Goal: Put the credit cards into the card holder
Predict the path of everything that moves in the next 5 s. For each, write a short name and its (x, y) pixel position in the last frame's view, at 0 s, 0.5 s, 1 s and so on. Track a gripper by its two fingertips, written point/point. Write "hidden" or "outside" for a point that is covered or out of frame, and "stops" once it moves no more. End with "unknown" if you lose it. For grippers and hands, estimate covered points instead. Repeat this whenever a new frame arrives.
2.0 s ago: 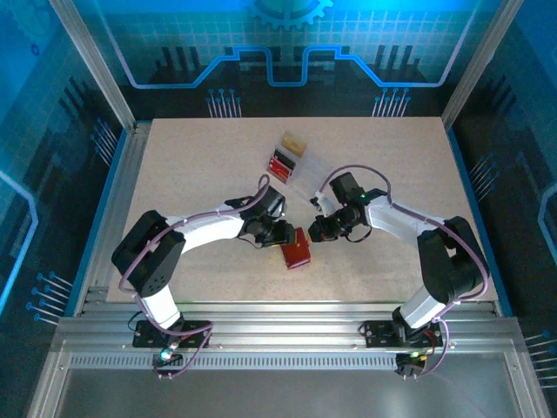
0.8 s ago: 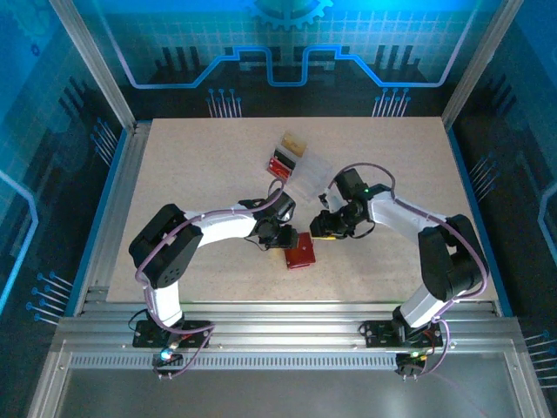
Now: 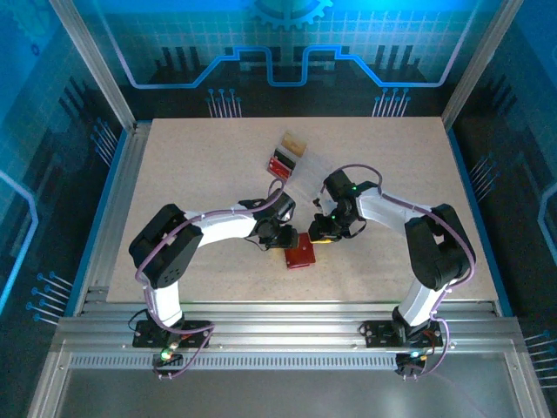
robot's right gripper: (312, 241)/(317, 241) (314, 242)/(316, 242) (313, 241)/(313, 241) (308, 242)/(308, 242) (304, 245)/(304, 245) (304, 245)/(304, 245) (304, 246)/(304, 246) (303, 247)/(303, 247) (303, 249)/(303, 249) stops

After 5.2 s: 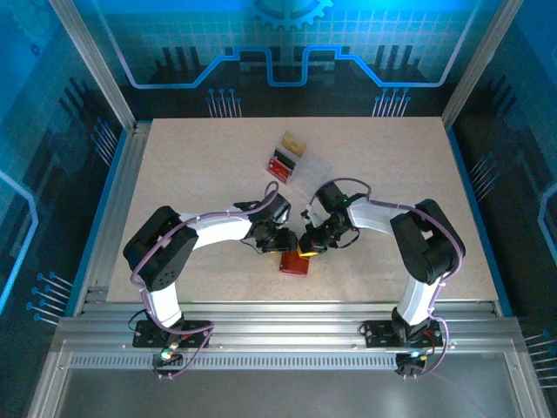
robot's left gripper: (280, 249)/(292, 249) (265, 238)/(281, 235) (267, 244)/(283, 242) (273, 250)/(289, 249) stops
robot's right gripper: (300, 254)/(300, 254) (290, 241)/(296, 242) (298, 253)/(306, 252) (299, 253)/(306, 252) (306, 253)/(306, 253) (301, 254)/(301, 254) (301, 254)/(301, 254) (299, 255)/(299, 255) (297, 257)/(297, 257) stops

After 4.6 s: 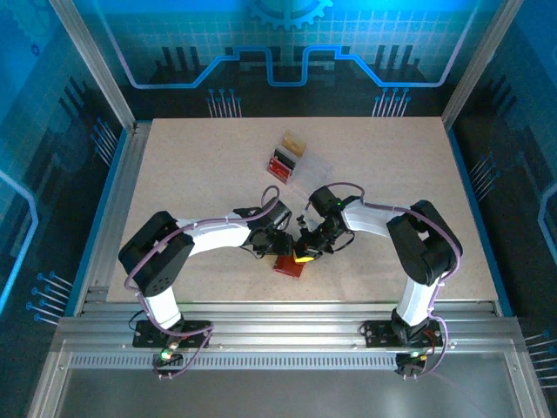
red leather card holder: (292, 259) (292, 258) (292, 258) (292, 258) (292, 258) (292, 258) (290, 257) (282, 256) (277, 255) (280, 254) (284, 253)
robot's left gripper: (274, 251)/(288, 252) (274, 251)/(288, 252) (274, 251)/(289, 251) (274, 251)/(289, 251) (274, 251)/(289, 251) (274, 251)/(289, 251) (275, 251)/(289, 251) (266, 243)/(280, 240) (252, 230)/(272, 223) (223, 206)/(248, 194) (190, 193)/(220, 183)
robot's right gripper: (296, 260)/(296, 260) (297, 259)/(297, 259) (298, 254)/(298, 254) (297, 256)/(297, 256) (297, 257)/(297, 257) (297, 259)/(297, 259) (297, 261)/(297, 261) (286, 260)/(286, 260) (282, 258)/(284, 258) (273, 256)/(288, 252) (299, 193)/(328, 188)

